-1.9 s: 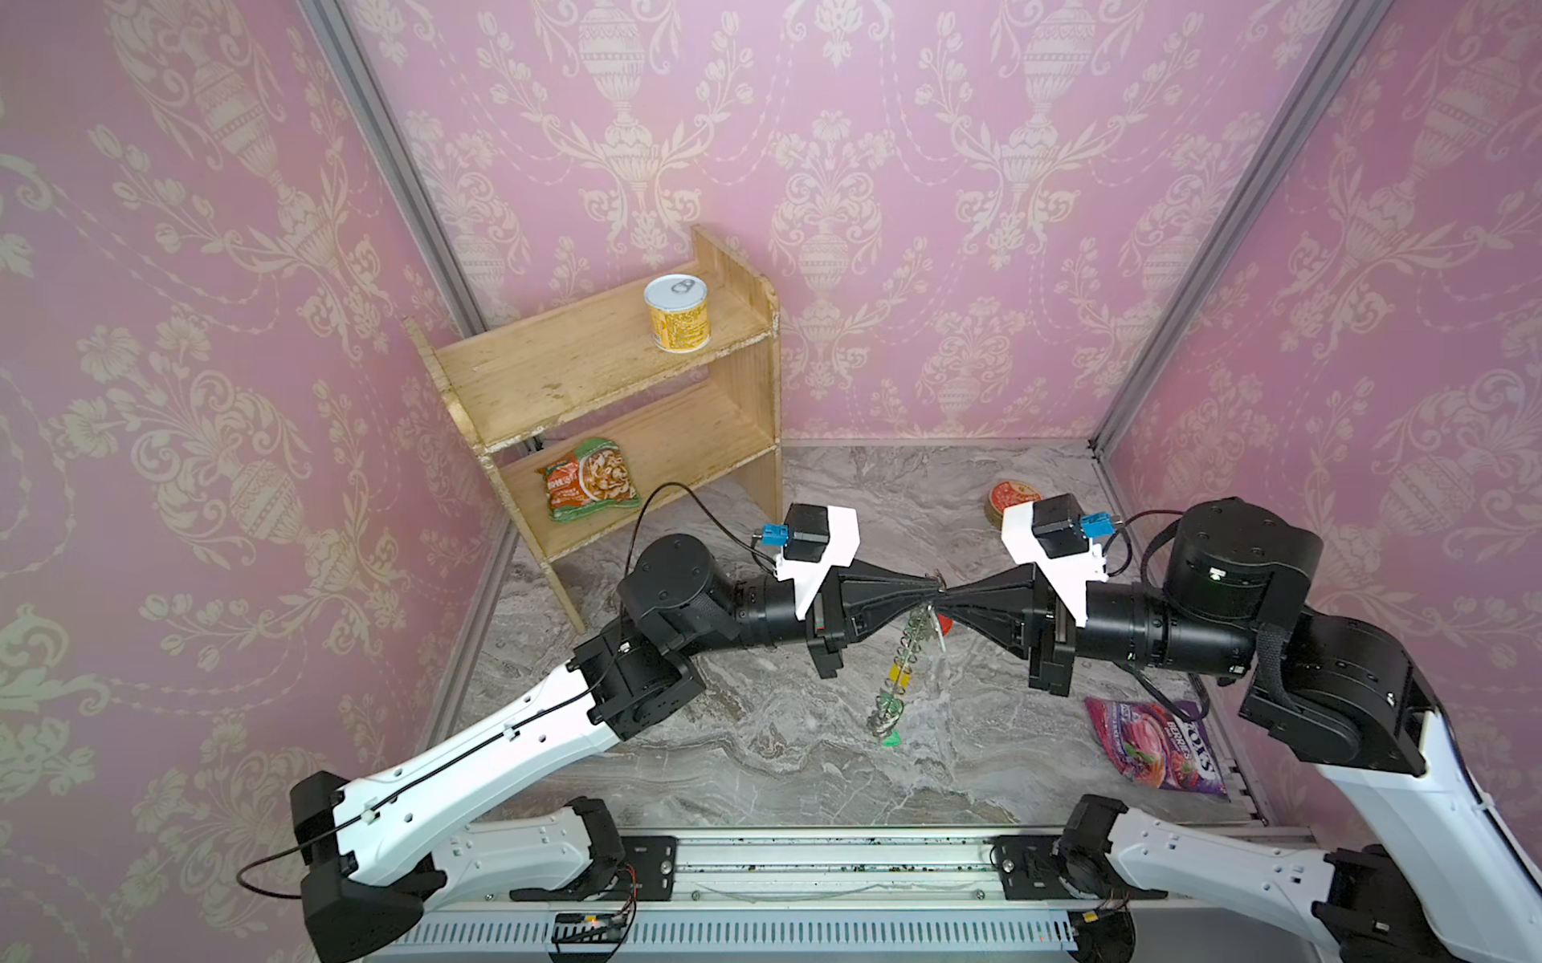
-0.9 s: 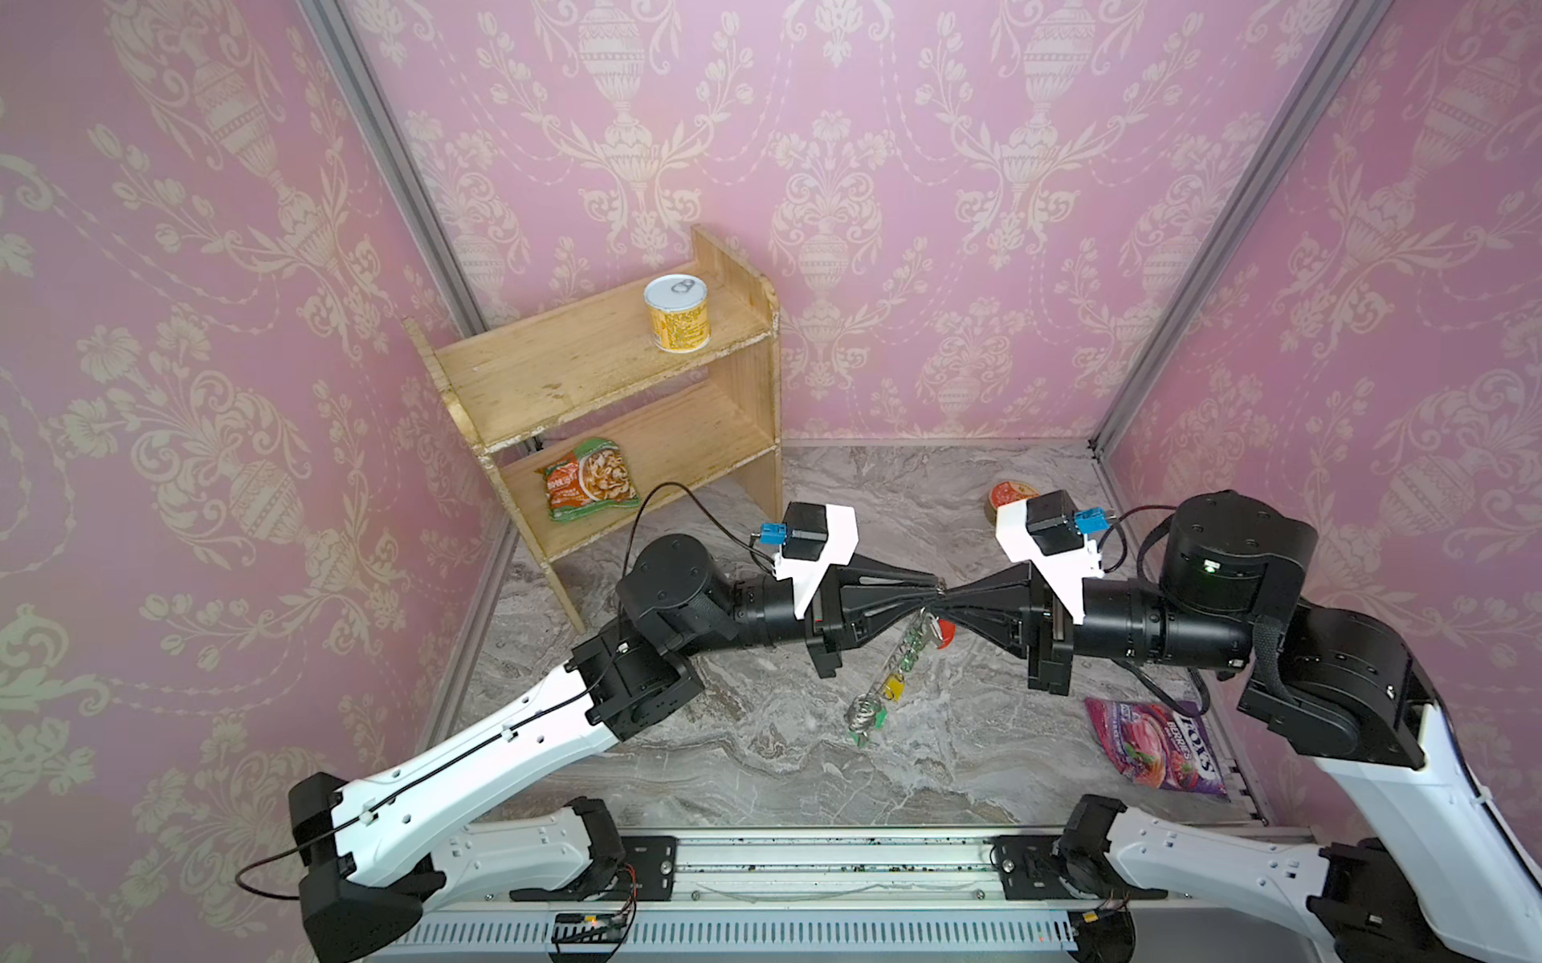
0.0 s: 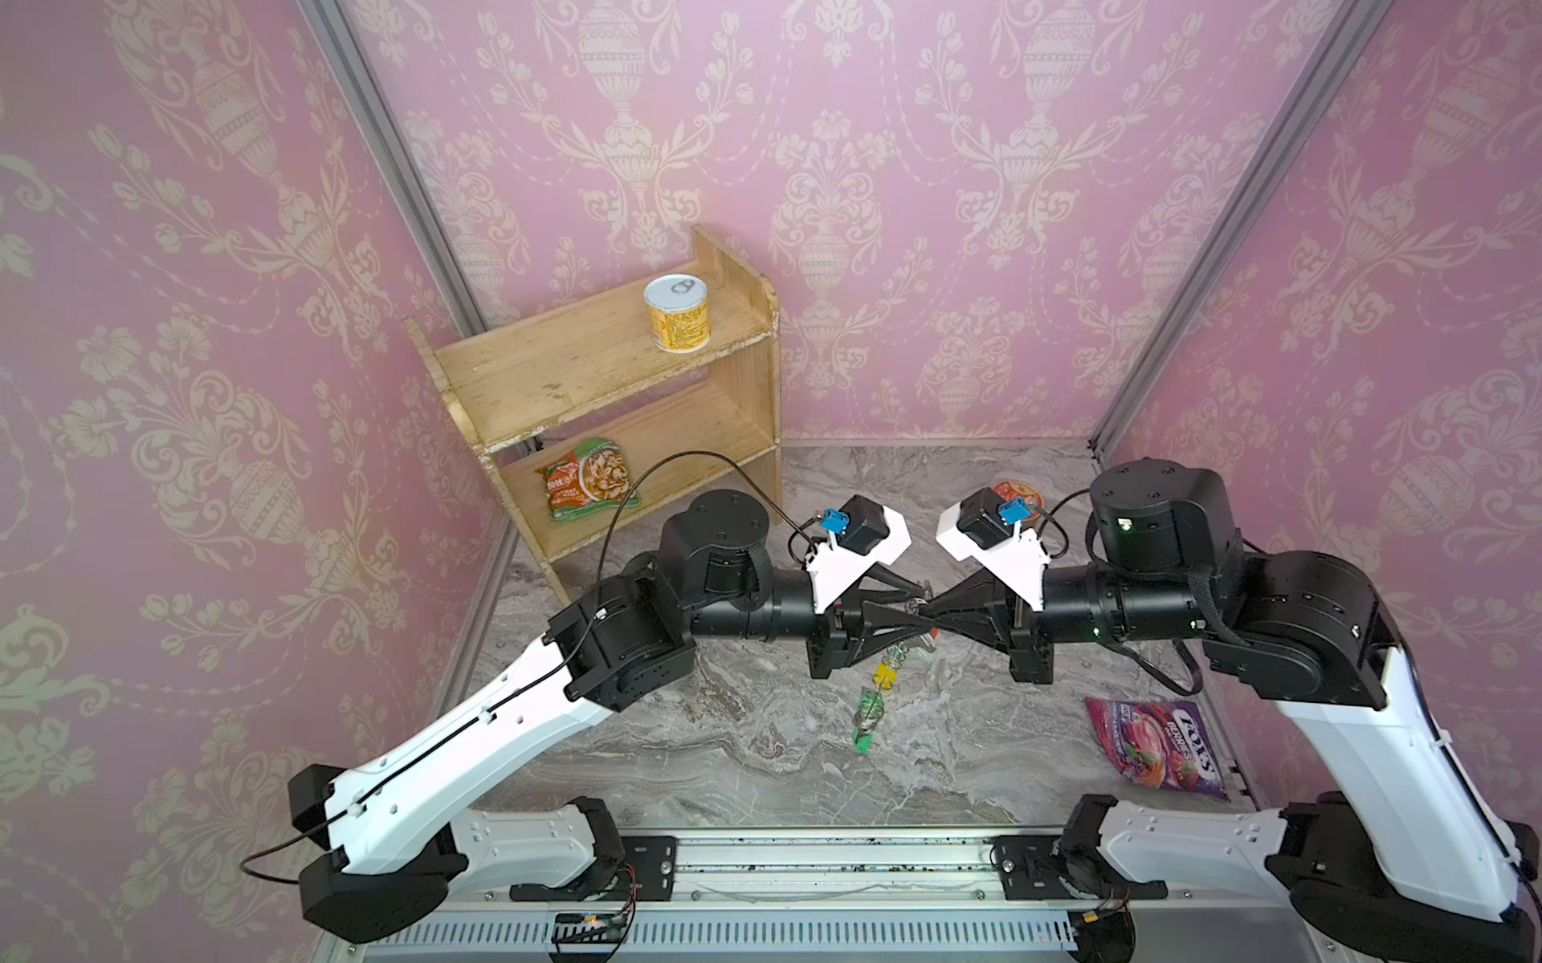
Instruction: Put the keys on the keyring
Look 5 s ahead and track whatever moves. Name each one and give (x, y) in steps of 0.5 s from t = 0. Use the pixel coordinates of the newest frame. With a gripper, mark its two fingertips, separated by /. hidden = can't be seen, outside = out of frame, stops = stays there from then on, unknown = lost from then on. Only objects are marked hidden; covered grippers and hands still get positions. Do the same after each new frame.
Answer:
large metal keyring disc with tagged keys: (891, 667) (896, 672) (896, 672) (897, 671) (895, 663) (878, 642) (864, 624) (864, 616) (898, 636) stops
robot's left gripper: (920, 594)/(929, 625) (923, 605)/(927, 618) (927, 613)/(927, 613) (921, 604)/(921, 605) (922, 591)/(922, 591) (926, 581)/(926, 581) (929, 566)/(929, 566) (935, 558)/(935, 558) (934, 558)/(934, 558) (930, 567)/(930, 568) (928, 570)/(929, 570)
robot's right gripper: (922, 614)/(922, 613) (922, 617)/(922, 616) (925, 620)/(925, 619) (927, 617)/(931, 597) (920, 620)/(922, 604) (923, 605)/(923, 604) (914, 591)/(914, 590) (909, 583)/(909, 581) (918, 612)/(921, 590) (934, 629)/(944, 587) (932, 622)/(941, 580)

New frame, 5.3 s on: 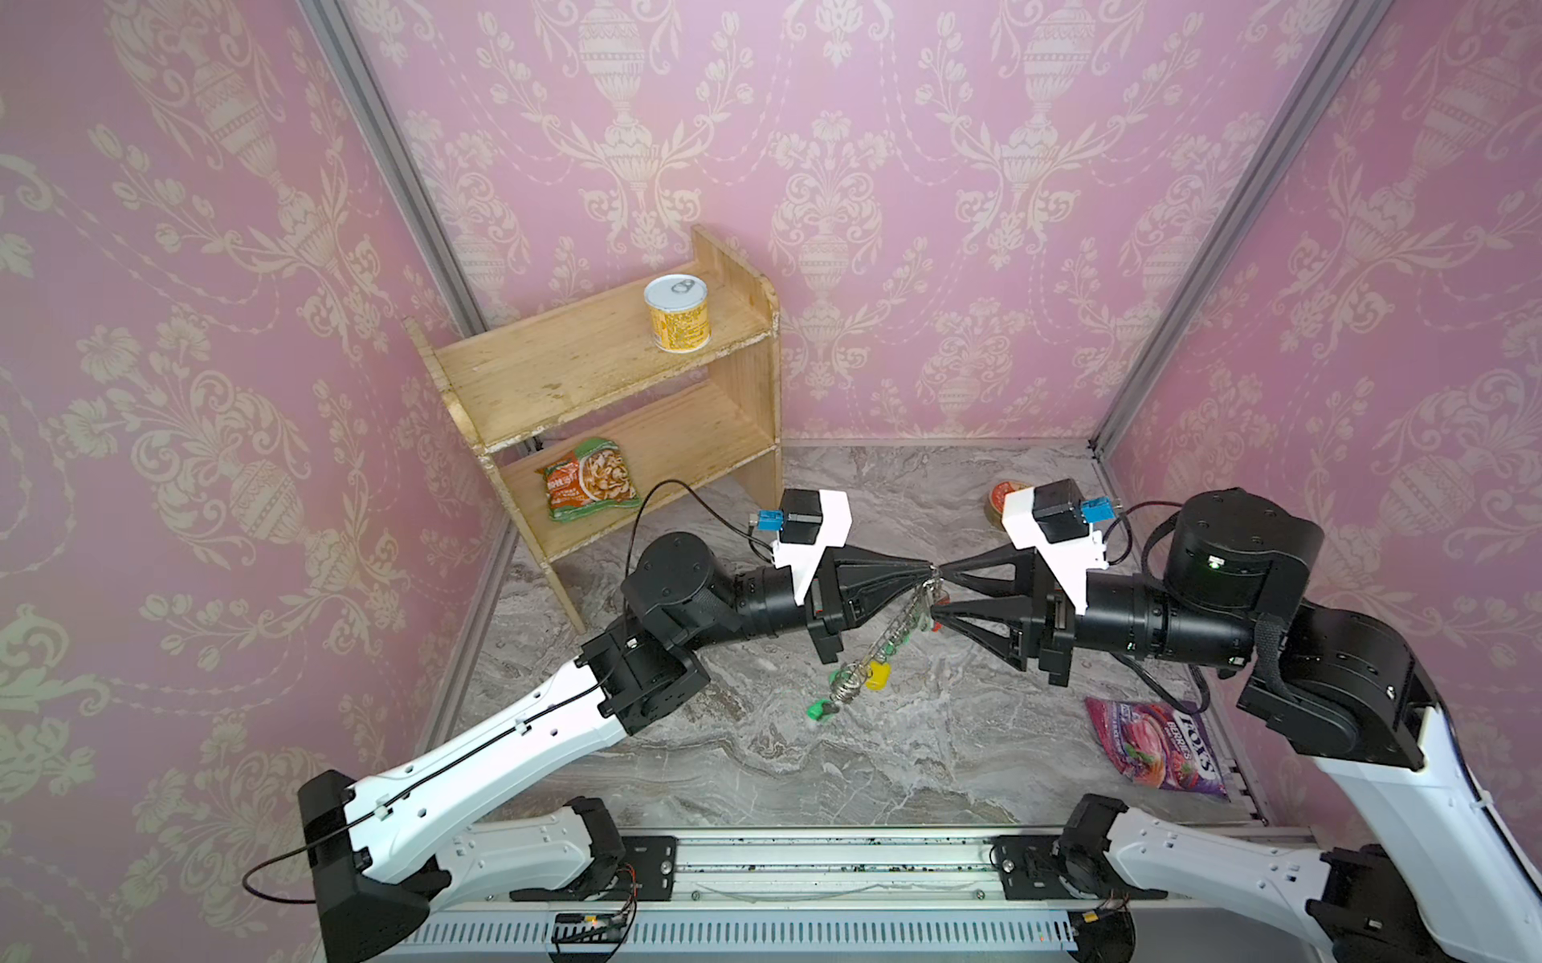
large metal keyring disc with tagged keys: (884, 643) (920, 650) (913, 651) (900, 646) (904, 659) (913, 664) (922, 670) (916, 671) (900, 666) (895, 659) (896, 651)
robot's left gripper: (928, 570)/(928, 570) (929, 573)/(929, 573) (930, 576)/(931, 577) (931, 578)/(931, 579) (928, 571)/(932, 592) (912, 580)/(921, 613) (921, 597)/(926, 613) (924, 597)/(927, 608) (926, 604)/(926, 604) (918, 586)/(918, 587) (923, 572)/(924, 573)
robot's right gripper: (932, 610)/(940, 574) (939, 590)/(943, 575) (931, 588)/(934, 577) (929, 586)/(929, 586) (929, 593)/(929, 593) (931, 605)/(932, 604) (926, 611)/(926, 610) (926, 611)/(926, 611) (928, 613)/(928, 612) (942, 623)/(946, 596) (928, 606)/(930, 588)

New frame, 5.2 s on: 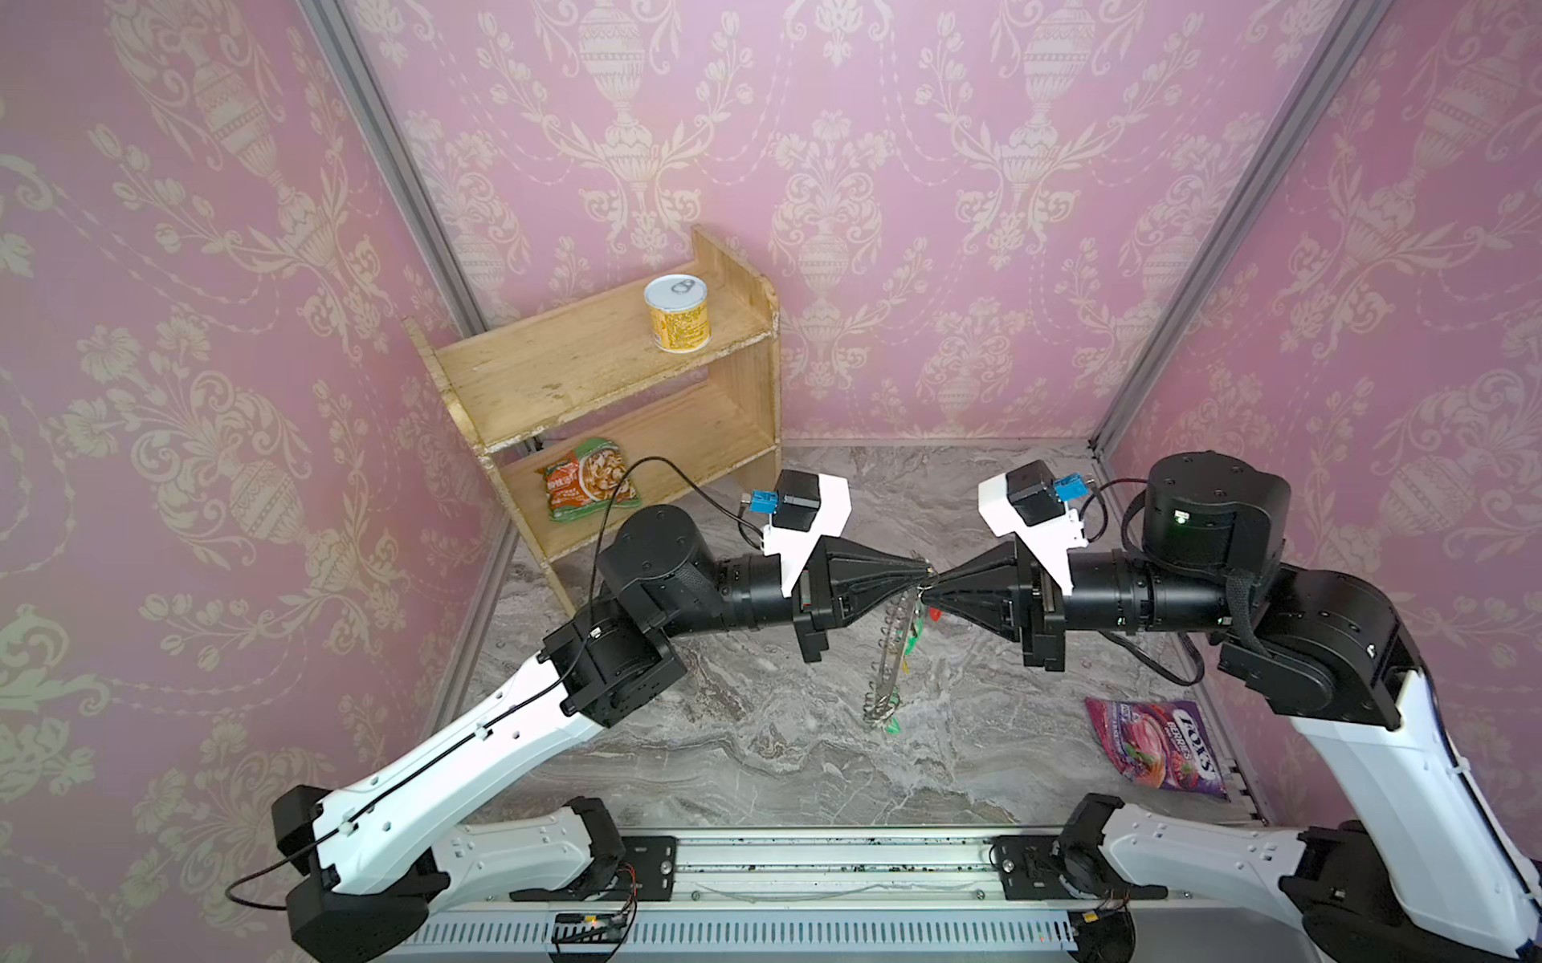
large metal keyring disc with tagged keys: (896, 648) (911, 651) (907, 644) (827, 656) (805, 675) (808, 672) (813, 663) stops
key with red tag: (932, 612) (894, 612) (924, 600) (864, 622) hidden hidden (798, 655) stops
robot's left gripper: (925, 571)/(925, 571) (928, 567)/(928, 568) (917, 575)/(917, 575) (855, 593)/(855, 594) (803, 629)/(803, 630) (778, 630)/(778, 630) (803, 616)/(803, 616) (790, 576)/(841, 600) (717, 594)/(775, 622) (615, 602)/(684, 608) (595, 600)/(657, 598)
robot's right gripper: (921, 595)/(922, 591) (914, 589)/(915, 584) (931, 613)/(938, 576) (938, 642)/(958, 577) (931, 664)/(958, 603) (930, 673)/(958, 615) (938, 671)/(968, 614) (939, 669)/(975, 614) (963, 603)/(1025, 582) (981, 577)/(1045, 572) (980, 572)/(1040, 569)

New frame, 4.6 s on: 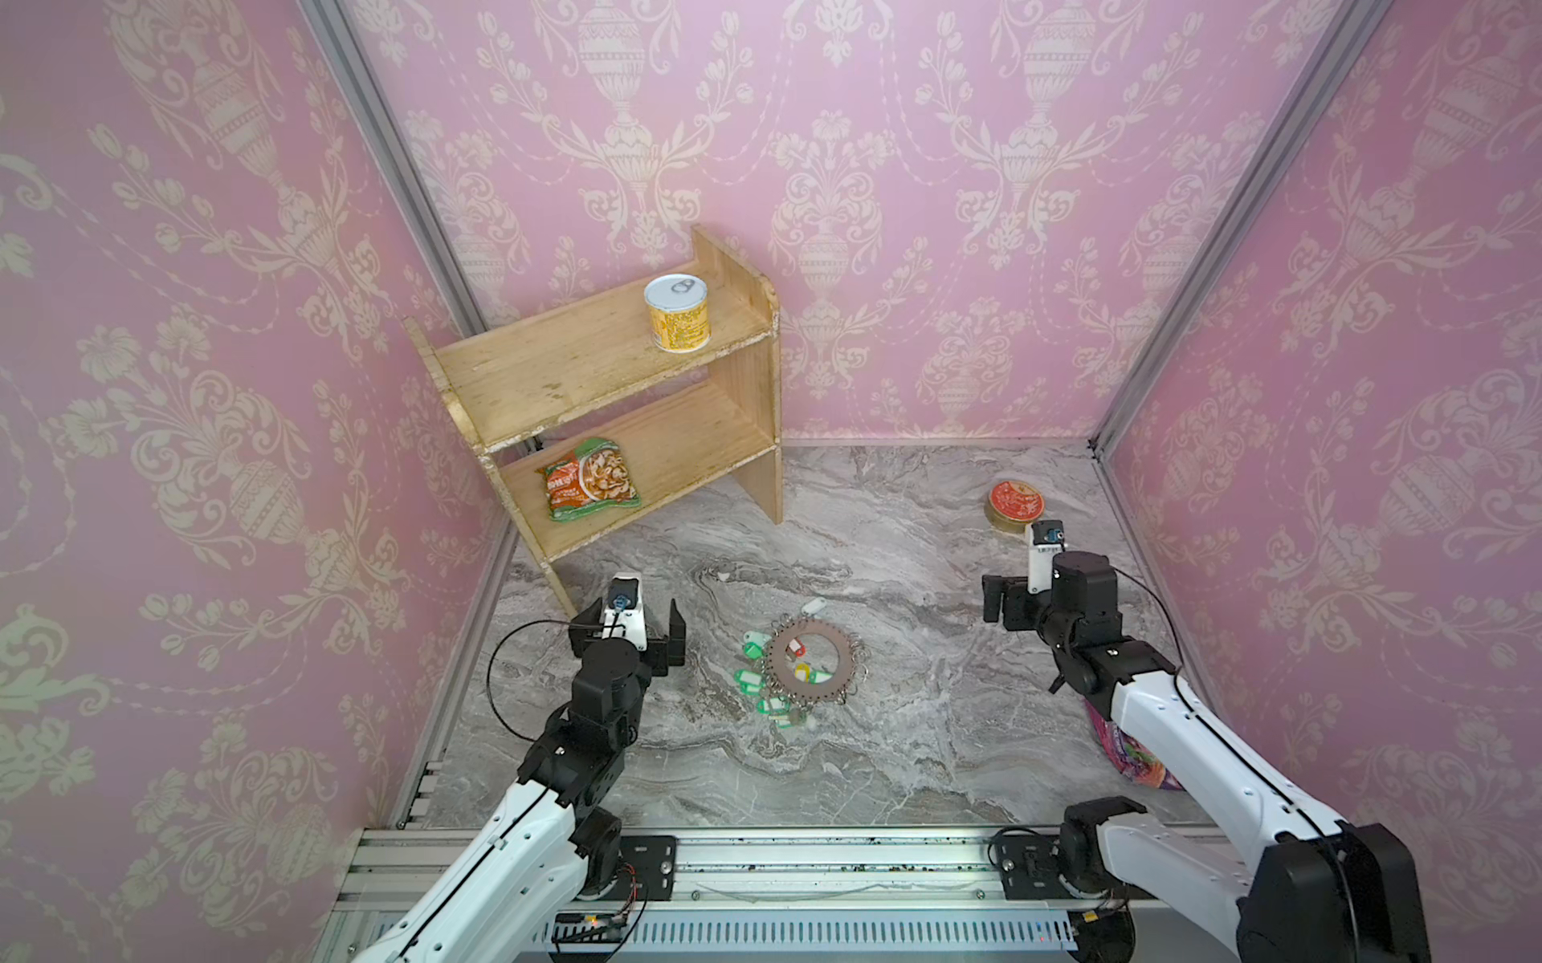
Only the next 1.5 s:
robot's left gripper: (605, 602)/(673, 604) (592, 600)/(654, 597) (587, 596)/(646, 590) (586, 590)/(646, 584)

